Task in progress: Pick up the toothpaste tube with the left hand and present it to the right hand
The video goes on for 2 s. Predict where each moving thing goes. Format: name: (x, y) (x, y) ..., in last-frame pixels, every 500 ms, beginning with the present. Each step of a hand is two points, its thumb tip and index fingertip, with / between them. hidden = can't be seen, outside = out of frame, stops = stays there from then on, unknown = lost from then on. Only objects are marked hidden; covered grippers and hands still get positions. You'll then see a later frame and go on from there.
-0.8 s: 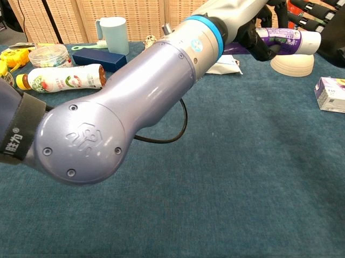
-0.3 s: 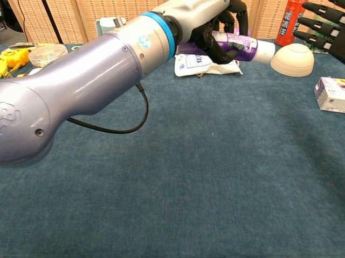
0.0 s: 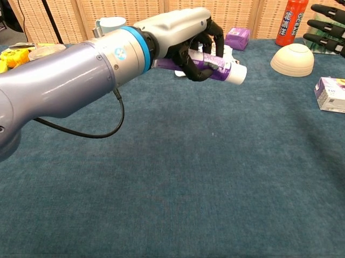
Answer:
purple toothpaste tube: (200, 65) (183, 94) (191, 129) stops
left robot hand: (211, 71)/(219, 57) (194, 97)/(205, 84) (171, 82)/(194, 53) (84, 56)/(100, 53) outside

